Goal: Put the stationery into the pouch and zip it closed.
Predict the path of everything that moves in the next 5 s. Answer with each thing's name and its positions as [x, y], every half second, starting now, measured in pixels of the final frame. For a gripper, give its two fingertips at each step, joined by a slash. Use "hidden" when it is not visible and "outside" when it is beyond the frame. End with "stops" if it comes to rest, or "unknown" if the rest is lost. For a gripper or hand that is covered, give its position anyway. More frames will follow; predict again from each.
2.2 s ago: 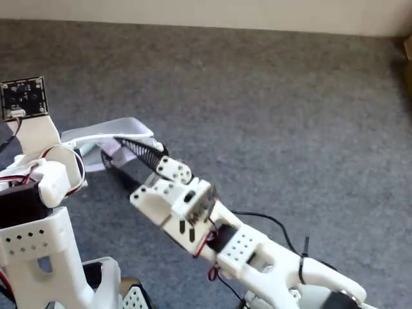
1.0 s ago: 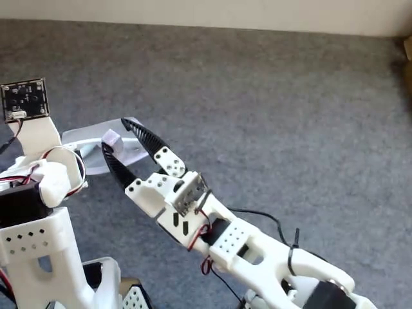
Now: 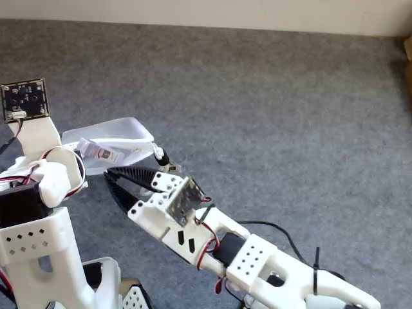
translucent zipper pouch: [106, 145] [105, 143] [104, 144] [104, 144] [104, 146] [104, 145] [104, 146] [105, 147] [108, 148] [126, 147] [146, 142]
small lilac stationery box: [100, 152] [96, 148] [91, 151] [91, 151] [90, 153] [91, 153] [91, 153] [90, 153] [90, 150] hidden hidden
left gripper: [68, 154]/[73, 153] [68, 154]/[73, 153] [65, 154]/[70, 153] [65, 155]/[70, 153] [66, 157]/[71, 156] [66, 157]/[71, 156] [66, 157]/[71, 156] [67, 156]/[72, 155] [70, 153]/[75, 152] [103, 149]/[108, 150] [140, 151]/[145, 153]
right gripper: [104, 173]/[107, 169] [107, 148]/[111, 145] [130, 157]/[136, 151] [144, 171]/[160, 156] [155, 168]/[168, 156] [147, 159]/[162, 144] [147, 159]/[160, 145] [151, 166]/[157, 159] [153, 191]/[159, 185] [161, 210]/[167, 204] [163, 214]/[169, 207]

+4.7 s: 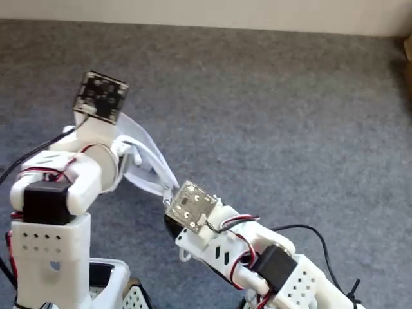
translucent zipper pouch: [134, 146] [153, 140] [168, 135] [172, 134] [188, 145] [201, 141] [204, 133] [204, 132] stops
small lilac stationery box: hidden hidden hidden hidden [178, 158] [184, 149] [188, 141] [188, 139] stops
left gripper: [119, 149]/[124, 150] [150, 152]/[155, 154] [172, 153]/[177, 156] [158, 141]/[181, 150] [133, 122]/[170, 127] [118, 135]/[159, 136] [137, 158]/[169, 172] [162, 162]/[184, 186] [177, 158]/[193, 184] [189, 156]/[201, 178] [195, 154]/[203, 166]
right gripper: [165, 214]/[170, 208] [162, 214]/[169, 207] [161, 217]/[169, 208] [164, 216]/[172, 207] [167, 213]/[174, 205] [182, 196]/[190, 190] [194, 183]/[202, 178] [197, 179]/[206, 174] [201, 177]/[210, 171] stops

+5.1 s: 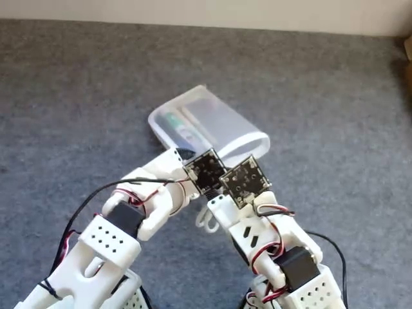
translucent zipper pouch: [207, 131] [204, 125] [202, 121] [200, 119] [196, 117] [186, 115] [175, 127] [183, 133] [188, 137] [191, 139] [192, 141]
small lilac stationery box: [191, 138] [190, 134] [187, 131] [184, 130] [180, 128] [171, 124] hidden hidden hidden hidden hidden
left gripper: [196, 153]/[203, 164] [198, 151]/[201, 156] [195, 147]/[198, 151] [193, 145]/[196, 149] [188, 143]/[192, 146] [172, 136]/[177, 139] [161, 144]/[165, 147] [171, 149]/[175, 153] [178, 153]/[182, 157] [181, 156]/[185, 160] [184, 159]/[188, 163]
right gripper: [203, 176]/[212, 170] [210, 162]/[218, 158] [215, 148]/[224, 144] [224, 136]/[232, 134] [230, 136]/[237, 134] [213, 167]/[228, 156] [196, 190]/[213, 173] [187, 188]/[200, 172] [187, 182]/[198, 169] [200, 172]/[210, 162] [210, 165]/[220, 158]

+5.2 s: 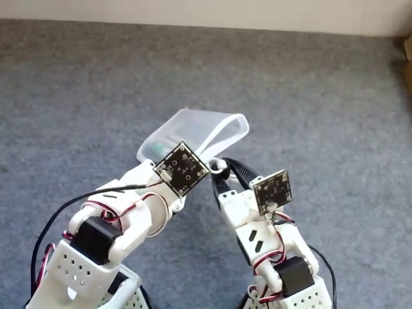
translucent zipper pouch: [192, 142] [193, 142] [192, 143] [193, 147] [195, 153] [192, 159] [189, 156] [186, 149] [186, 146] [185, 145] [184, 157]
small lilac stationery box: hidden [173, 158] [172, 158] [172, 160] [172, 164] [171, 169] [170, 165] [169, 155] [167, 150] [166, 149] [167, 163]
left gripper: [185, 161]/[189, 165] [187, 163]/[191, 167] [187, 163]/[191, 167] [176, 169]/[180, 172] [169, 175]/[173, 179] [163, 179]/[167, 184] [155, 178]/[164, 186] [146, 173]/[161, 184] [135, 169]/[158, 179] [126, 165]/[154, 174] [126, 157]/[153, 168]
right gripper: [212, 164]/[223, 158] [227, 158]/[237, 151] [243, 145]/[255, 139] [261, 136]/[275, 129] [267, 135]/[283, 128] [260, 156]/[286, 149] [256, 180]/[286, 172] [256, 189]/[283, 182] stops

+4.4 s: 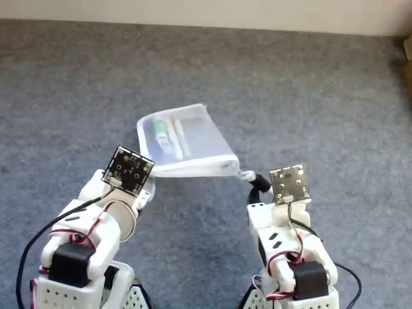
translucent zipper pouch: [185, 143] [184, 155] [183, 167] [182, 174] stops
small lilac stationery box: [166, 146] [167, 160] [168, 174] [168, 182] stops
left gripper: [126, 166]/[154, 175] [126, 158]/[154, 169] [126, 151]/[153, 163] [126, 150]/[148, 160] [127, 158]/[138, 163] [127, 164]/[134, 166] [126, 170]/[132, 171] [125, 176]/[130, 177] [125, 185]/[130, 186] [127, 196]/[132, 197] [127, 196]/[132, 197]
right gripper: [255, 187]/[279, 182] [256, 187]/[281, 183] [258, 188]/[282, 184] [258, 193]/[280, 189] [255, 203]/[273, 198] [251, 210]/[265, 205] [248, 209]/[259, 205] [247, 204]/[256, 201] [247, 200]/[254, 198] stops

